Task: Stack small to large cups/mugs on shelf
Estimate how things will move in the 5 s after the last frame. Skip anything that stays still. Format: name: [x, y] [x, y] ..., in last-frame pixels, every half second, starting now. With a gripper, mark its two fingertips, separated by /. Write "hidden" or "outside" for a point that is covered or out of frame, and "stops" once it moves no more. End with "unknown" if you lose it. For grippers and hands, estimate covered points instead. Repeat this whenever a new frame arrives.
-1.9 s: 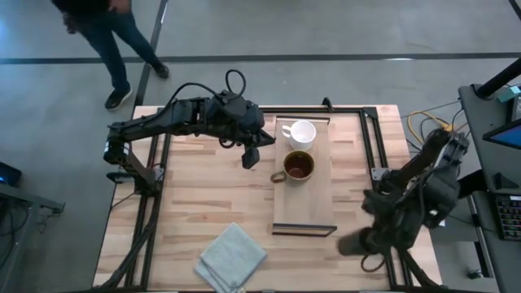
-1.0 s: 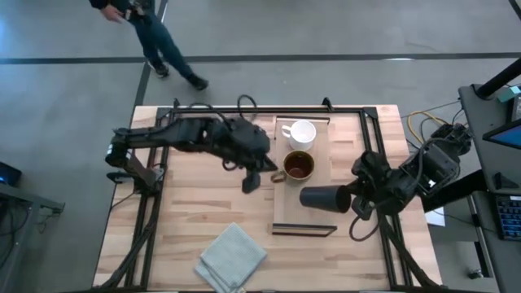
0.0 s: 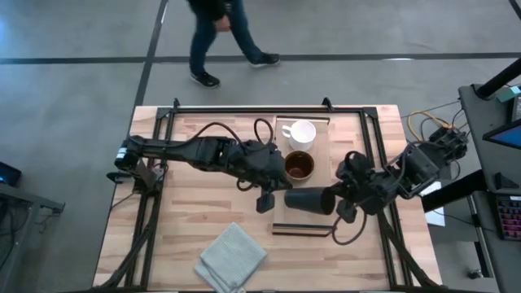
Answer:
robot's left gripper: [292, 186]/[292, 186] [291, 195]/[291, 195] [293, 195]/[293, 195] [290, 193]/[290, 193] [297, 200]/[297, 200] [299, 200]/[299, 200] [288, 188]/[288, 188] [283, 183]/[283, 183] [283, 183]/[283, 183] [283, 172]/[283, 172] [274, 157]/[274, 157]
robot's right gripper: [329, 190]/[329, 190] [322, 190]/[322, 190] [317, 192]/[317, 192] [325, 189]/[325, 189] [320, 186]/[320, 186] [317, 186]/[317, 186] [318, 187]/[318, 187] [314, 192]/[314, 192] [312, 193]/[313, 191] [313, 192]/[315, 189] [314, 186]/[314, 186]

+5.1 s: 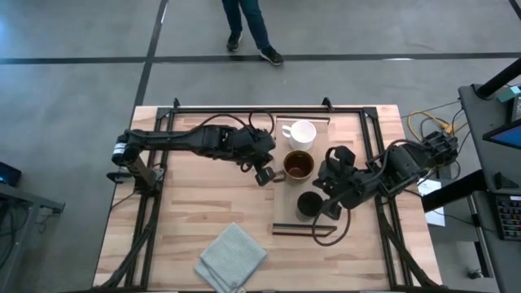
robot's left gripper: [273, 157]/[273, 157] [280, 164]/[280, 164] [284, 163]/[284, 163] [289, 166]/[289, 166] [286, 147]/[286, 147] [280, 120]/[280, 120] [282, 122]/[282, 122] [284, 126]/[284, 126] [285, 130]/[285, 130] [282, 121]/[282, 121] [258, 102]/[258, 102]
robot's right gripper: [314, 183]/[314, 183] [314, 180]/[314, 180] [314, 180]/[314, 180] [314, 180]/[314, 180] [314, 180]/[314, 180] [314, 179]/[314, 179] [314, 179]/[314, 179] [315, 179]/[315, 179] [316, 179]/[316, 179] [316, 176]/[316, 176] [329, 165]/[329, 165]

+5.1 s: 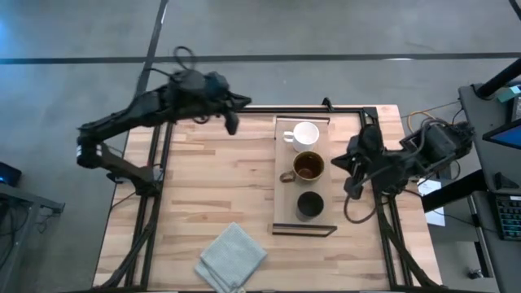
robot's left gripper: [251, 98]/[251, 98] [237, 110]/[237, 110] [232, 128]/[232, 128] [225, 138]/[225, 138] [226, 135]/[226, 135] [232, 147]/[232, 147] [231, 155]/[231, 155] [222, 163]/[222, 163] [212, 165]/[212, 165] [206, 166]/[206, 166] [207, 170]/[207, 170]
robot's right gripper: [331, 163]/[331, 163] [341, 154]/[341, 154] [348, 176]/[348, 176] [363, 182]/[363, 182] [360, 171]/[360, 171] [361, 169]/[361, 169] [356, 172]/[356, 172] [349, 176]/[349, 176] [350, 175]/[350, 175] [346, 178]/[346, 178] [338, 186]/[338, 186]

